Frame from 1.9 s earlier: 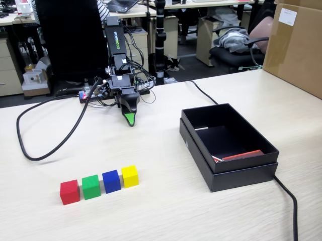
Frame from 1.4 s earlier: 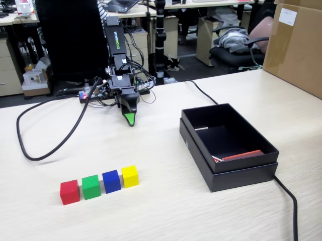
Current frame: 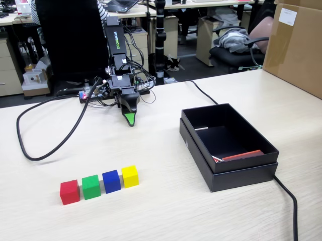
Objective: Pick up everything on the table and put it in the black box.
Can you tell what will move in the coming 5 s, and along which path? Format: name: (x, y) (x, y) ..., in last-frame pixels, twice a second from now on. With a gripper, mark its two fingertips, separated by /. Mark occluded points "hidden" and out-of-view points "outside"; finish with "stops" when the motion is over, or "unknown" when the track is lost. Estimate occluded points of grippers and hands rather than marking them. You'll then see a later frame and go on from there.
robot gripper: (131, 125)/(134, 112) (131, 125)/(134, 112) (131, 125)/(134, 112) (131, 125)/(134, 112) (131, 125)/(134, 112) (131, 125)/(134, 112) (131, 125)/(134, 112) (131, 125)/(134, 112) (131, 125)/(134, 112) (131, 125)/(134, 112) (126, 123)/(128, 115)

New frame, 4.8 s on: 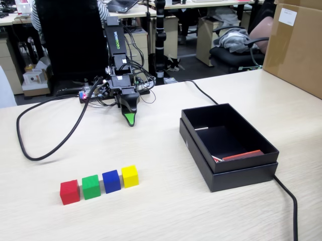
red cube: (70, 192) (70, 192) (70, 192) (70, 192) (70, 192) (69, 189) (125, 154) (180, 119) (215, 123) (221, 133) (221, 133)
robot gripper: (131, 125)/(134, 112) (118, 120)/(118, 119) (83, 152)/(77, 156) (63, 179)/(55, 187) (68, 186)/(62, 198) (70, 187)/(67, 197) (124, 154)/(127, 159) (177, 121)/(187, 121) (210, 125)/(222, 125) (210, 126)/(229, 125) (149, 126)/(156, 125)

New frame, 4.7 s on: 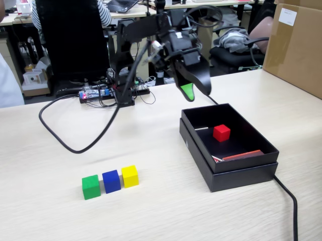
green cube: (91, 187) (91, 187) (91, 187) (90, 185) (127, 151) (189, 97) (202, 124) (210, 142) stops
robot gripper: (192, 100)/(208, 94) (120, 143)/(122, 146) (92, 173)/(88, 184) (91, 182)/(89, 195) (126, 153)/(129, 160) (185, 102)/(197, 103) (197, 124)/(211, 129) (201, 122)/(218, 123) (143, 127)/(152, 127) (108, 163)/(109, 171) (109, 176)/(109, 188)

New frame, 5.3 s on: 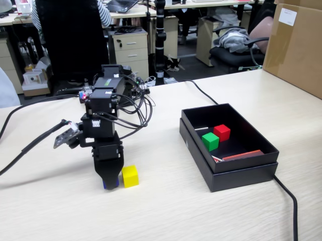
blue cube: (110, 178) (166, 97) (217, 117) (220, 122) stops
yellow cube: (130, 177) (130, 177) (130, 177) (130, 177) (130, 177) (130, 177) (144, 147) (160, 124) (188, 129) (210, 132) (210, 132)
robot gripper: (110, 178)/(110, 189) (162, 103)/(172, 104) (212, 119)/(225, 120) (204, 105)/(223, 102) (167, 130)/(180, 132) (124, 166)/(127, 176) (139, 144)/(143, 152) (157, 128)/(162, 134) (183, 132)/(192, 138) (200, 127)/(212, 132) (179, 89)/(194, 81)

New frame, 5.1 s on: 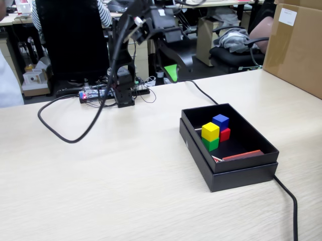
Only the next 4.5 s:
robot gripper: (175, 82)/(190, 71) (134, 98)/(135, 91) (133, 115)/(136, 108) (133, 125)/(136, 112) stops

